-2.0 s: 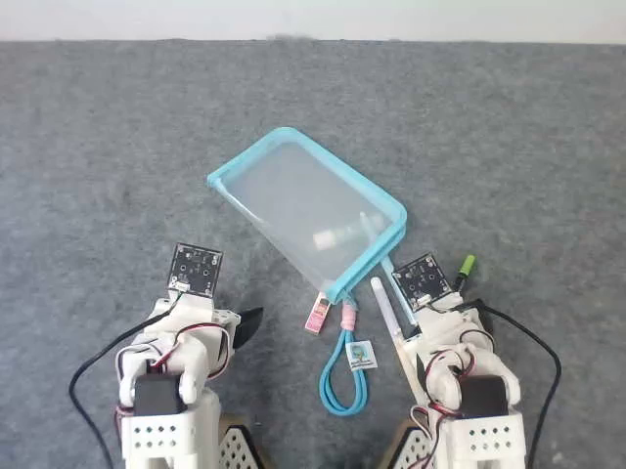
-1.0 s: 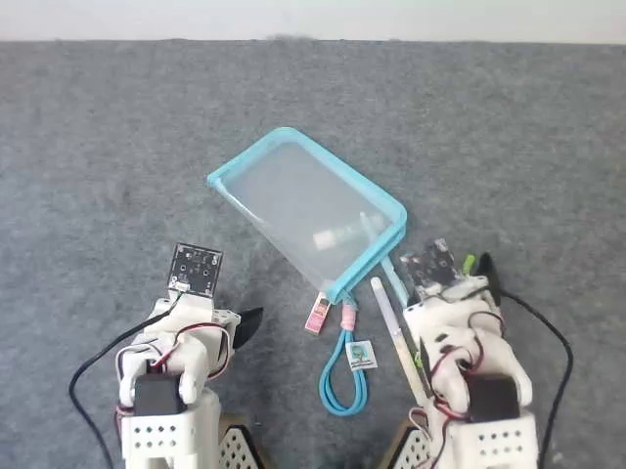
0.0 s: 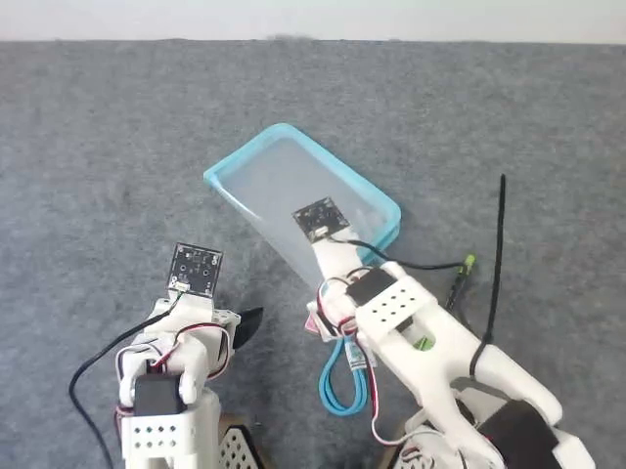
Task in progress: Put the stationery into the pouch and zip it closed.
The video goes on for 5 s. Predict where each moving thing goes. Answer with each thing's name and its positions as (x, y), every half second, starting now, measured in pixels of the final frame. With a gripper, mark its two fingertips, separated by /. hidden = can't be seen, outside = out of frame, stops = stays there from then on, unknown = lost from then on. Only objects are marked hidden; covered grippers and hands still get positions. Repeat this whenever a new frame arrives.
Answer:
translucent mesh zipper pouch with blue trim: (303, 205) (304, 204) (304, 202) (304, 202) (300, 202) (297, 201) (297, 202) (297, 201) (295, 195) stops
left gripper: (194, 293)/(263, 308) (194, 293)/(263, 308) (194, 293)/(263, 308) (194, 293)/(263, 308) (199, 294)/(267, 309) (194, 272)/(260, 284) (196, 244)/(270, 261) (223, 227)/(307, 258) (210, 239)/(303, 268) (210, 233)/(304, 266) (211, 225)/(300, 258)
right gripper: (331, 319)/(379, 293) (335, 318)/(374, 298) (340, 318)/(369, 303) (346, 318)/(363, 309) (351, 312)/(361, 305) (341, 301)/(351, 293) (337, 298)/(347, 291) (335, 297)/(345, 289) (333, 291)/(343, 283) (331, 285)/(341, 277) (329, 285)/(339, 277)

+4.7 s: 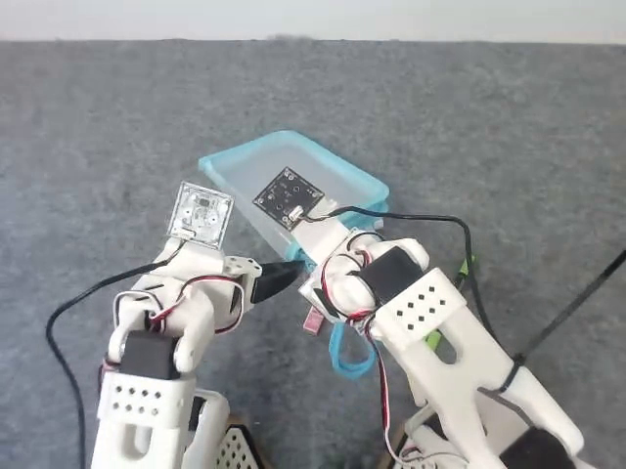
translucent mesh zipper pouch with blue trim: (293, 193) (293, 194) (293, 190) (293, 185) (322, 190) (349, 198) (345, 205) (341, 212) (347, 208) (358, 206) (374, 238)
left gripper: (214, 227)/(305, 262) (209, 224)/(296, 255) (202, 221)/(285, 246) (195, 218)/(274, 238) (190, 217)/(266, 234) (191, 218)/(269, 239) (202, 222)/(286, 252) (213, 226)/(302, 265) (210, 216)/(299, 246) (212, 210)/(290, 234) (213, 213)/(274, 231)
right gripper: (331, 282)/(340, 275) (328, 287)/(337, 279) (333, 287)/(343, 279) (339, 287)/(349, 279) (362, 277)/(372, 270) (375, 270)/(385, 262) (357, 276)/(367, 267) (339, 281)/(349, 273) (337, 280)/(347, 271) (323, 282)/(333, 273) (300, 300)/(309, 291)

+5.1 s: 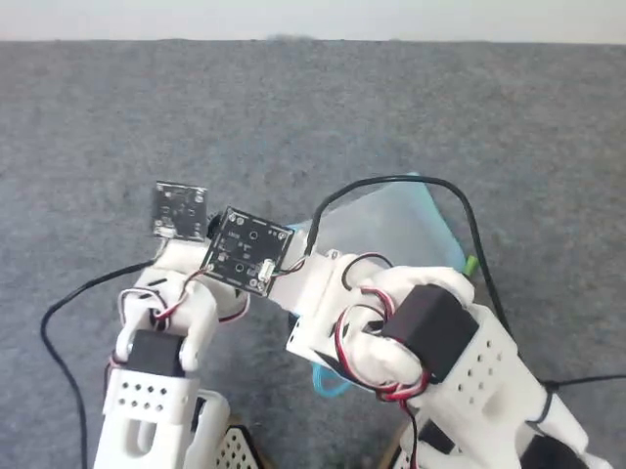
translucent mesh zipper pouch with blue trim: (377, 244) (365, 243) (299, 212) (265, 204) (256, 202) (254, 202) (254, 202) (254, 202) (259, 201) (279, 193) (283, 189)
light blue pen: hidden hidden (389, 271) hidden (389, 271) hidden hidden (388, 268) (395, 263) (404, 262) (365, 280)
left gripper: (213, 213)/(271, 231) (231, 218)/(248, 223) (209, 224)/(221, 223) (179, 222)/(192, 221) (170, 223)/(183, 222) (169, 223)/(182, 222) (169, 223)/(182, 222) (169, 223)/(182, 222) (177, 222)/(189, 222) (207, 218)/(217, 222) (208, 213)/(219, 217)
right gripper: (295, 304)/(304, 294) (306, 304)/(315, 295) (346, 291)/(356, 282) (378, 272)/(387, 263) (349, 293)/(360, 283) (367, 287)/(398, 269) (378, 281)/(408, 264) (382, 276)/(406, 265) (391, 265)/(402, 260) (402, 268)/(413, 263) (375, 302)/(386, 295)

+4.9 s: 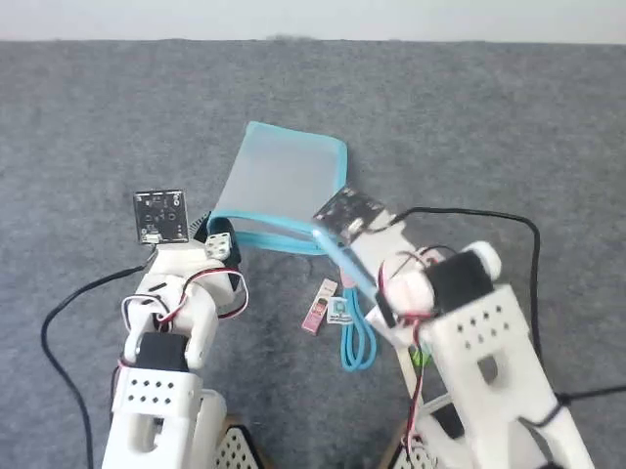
translucent mesh zipper pouch with blue trim: (284, 190) (279, 189) (274, 189) stops
light blue pen: (364, 281) (369, 274) (375, 267) (390, 257) (433, 240) (425, 245) (424, 249) (424, 243) (406, 238) (360, 277) (328, 287)
left gripper: (209, 213)/(220, 217) (205, 213)/(215, 217) (200, 213)/(210, 216) stops
right gripper: (375, 305)/(385, 297) (376, 293)/(386, 285) (377, 280)/(387, 273) (388, 266)/(399, 260) (429, 247)/(442, 243) (421, 251)/(444, 244) (414, 265)/(439, 256) (424, 257)/(435, 252) (413, 259)/(425, 252) (379, 307)/(389, 299) (346, 308)/(355, 299)

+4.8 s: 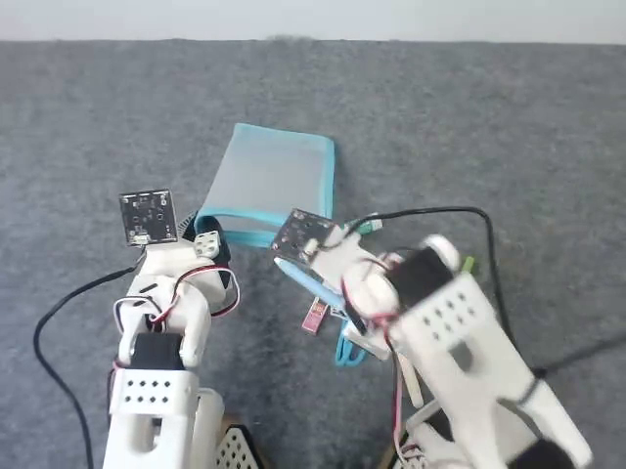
translucent mesh zipper pouch with blue trim: (270, 189) (270, 189) (283, 188) (292, 186) (295, 190) (274, 191) (260, 189) stops
light blue pen: (335, 301) (317, 267) (302, 234) hidden (301, 221) (276, 213) (265, 204) (274, 198) (283, 191) (285, 190) (288, 185)
pastel lilac and cream pen: (399, 341) (399, 341) (399, 341) (399, 341) (399, 341) (399, 341) (404, 320) (412, 285) (420, 250) (422, 245) (428, 252)
left gripper: (197, 213)/(206, 216) (197, 213)/(206, 216) (219, 223)/(230, 226) (230, 222)/(240, 226) (230, 222)/(240, 227) (204, 220)/(214, 225) (188, 218)/(198, 223) stops
right gripper: (359, 324)/(368, 316) (328, 282)/(336, 274) (313, 258)/(324, 250) (309, 247)/(330, 233) (335, 249)/(365, 229) (367, 298)/(401, 280) (383, 306)/(414, 293) (396, 268)/(418, 259) (409, 229)/(423, 226) (411, 232)/(433, 227) (418, 260)/(440, 255)

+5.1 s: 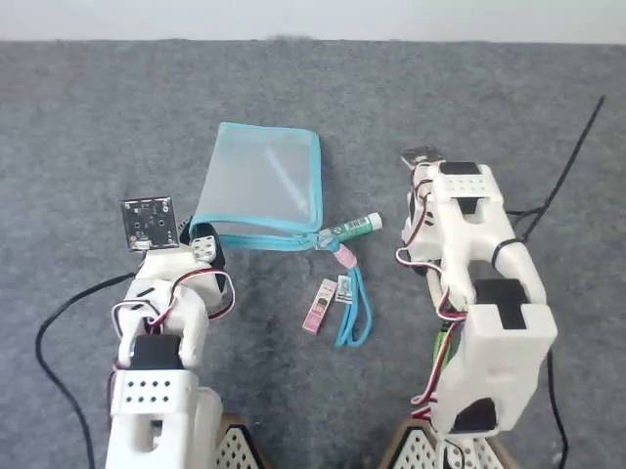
translucent mesh zipper pouch with blue trim: (261, 188) (261, 188) (261, 188) (261, 188) (259, 186) (255, 183) (251, 181) stops
light blue pen: (289, 184) (289, 181) (289, 180) (289, 180) (285, 177) (276, 171) (267, 164) (262, 160) stops
pastel lilac and cream pen: (429, 253) (399, 270) (361, 284) (333, 279) (332, 267) (374, 250) (417, 234) (439, 227) (432, 236) (427, 245) (431, 254)
right gripper: (420, 266)/(441, 261) (399, 286)/(413, 280) (369, 305)/(379, 297) (337, 294)/(348, 286) (334, 281)/(345, 273) (376, 266)/(387, 258) (419, 251)/(430, 244) (439, 246)/(453, 240) (426, 258)/(446, 252) (418, 269)/(442, 264) (429, 276)/(443, 271)

